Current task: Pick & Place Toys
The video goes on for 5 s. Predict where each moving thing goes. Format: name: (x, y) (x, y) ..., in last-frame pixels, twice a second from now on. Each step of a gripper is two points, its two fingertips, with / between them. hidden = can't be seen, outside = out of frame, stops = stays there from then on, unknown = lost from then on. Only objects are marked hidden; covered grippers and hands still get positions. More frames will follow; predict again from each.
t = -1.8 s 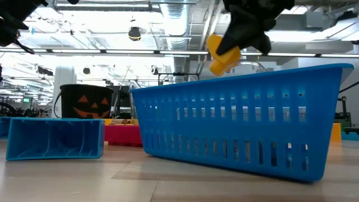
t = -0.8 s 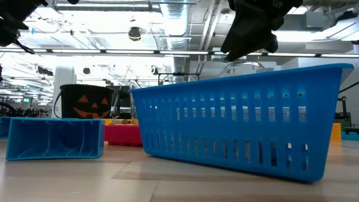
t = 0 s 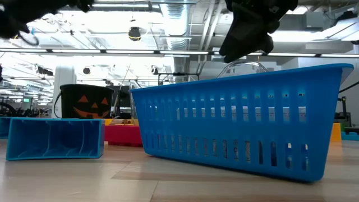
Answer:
robot's left gripper: outside (118, 66)/(117, 68) (114, 89)/(113, 93) (110, 113)/(106, 118) (115, 111)/(110, 114) (113, 112)/(111, 114) (114, 112)/(108, 115) (112, 114)/(108, 115) (109, 115)/(107, 116) (106, 123)/(102, 125) (106, 123)/(104, 125)

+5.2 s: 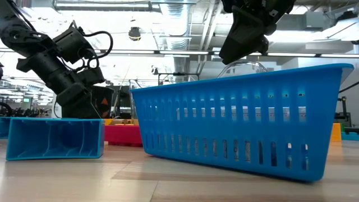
large yellow toy block: (113, 125) (113, 125) (113, 125) (113, 125) (113, 125) (113, 125) (113, 125) hidden hidden hidden (118, 118)
robot's left gripper: (105, 123)/(104, 125) (105, 123)/(105, 125) (106, 123)/(105, 124) (106, 123)/(106, 124) (106, 123)/(106, 123) (113, 116)/(117, 113) (114, 114)/(120, 114) (114, 126)/(122, 131) (114, 127)/(120, 131) (114, 129)/(119, 131) (116, 118)/(121, 119)

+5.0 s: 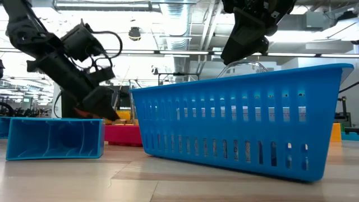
large yellow toy block: (118, 118) (124, 78) (137, 62) (156, 61) (163, 71) (163, 72) (163, 73) (161, 77) (158, 81) (158, 81) hidden
robot's left gripper: (116, 118)/(121, 119) (126, 80)/(130, 74) (134, 55)/(134, 43) (161, 68)/(163, 60) (164, 77)/(167, 71) (164, 79)/(167, 73) stops

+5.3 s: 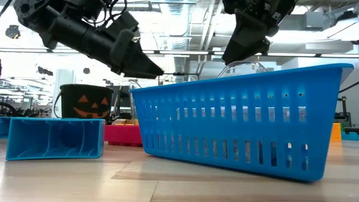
small yellow toy block: hidden hidden hidden hidden hidden hidden hidden (102, 113) (116, 97) (121, 63) (134, 57)
robot's left gripper: (156, 76)/(162, 73) (110, 82)/(111, 76) (93, 106)/(97, 102) (88, 117)/(94, 113) (82, 128)/(88, 128) (80, 129)/(84, 130) (87, 125)/(89, 126) (101, 116)/(103, 117) (117, 97)/(118, 96) (124, 65)/(124, 61) (137, 61)/(137, 55)

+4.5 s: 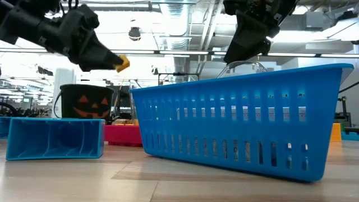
small yellow toy block: (121, 63) (134, 57) (146, 67) (150, 71) (150, 71) hidden hidden hidden hidden hidden hidden
robot's left gripper: (124, 65)/(124, 61) (137, 61)/(137, 55) (151, 74)/(151, 69) (151, 75)/(152, 70) (152, 76)/(152, 70) (151, 76)/(152, 72) (137, 54)/(140, 51) (122, 98)/(122, 98) (126, 118)/(126, 118) (128, 121)/(128, 121) (120, 127)/(120, 127)

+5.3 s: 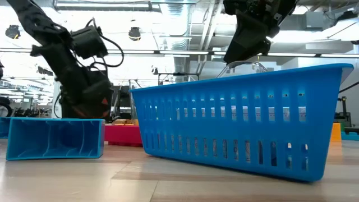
robot's left gripper: (101, 121)/(101, 121) (94, 120)/(94, 120) (108, 104)/(113, 101) (100, 102)/(119, 94) (90, 123)/(112, 122) (97, 122)/(119, 119) (97, 126)/(120, 124) (96, 126)/(119, 124) (85, 125)/(107, 126) (93, 124)/(115, 123) (88, 129)/(109, 131)

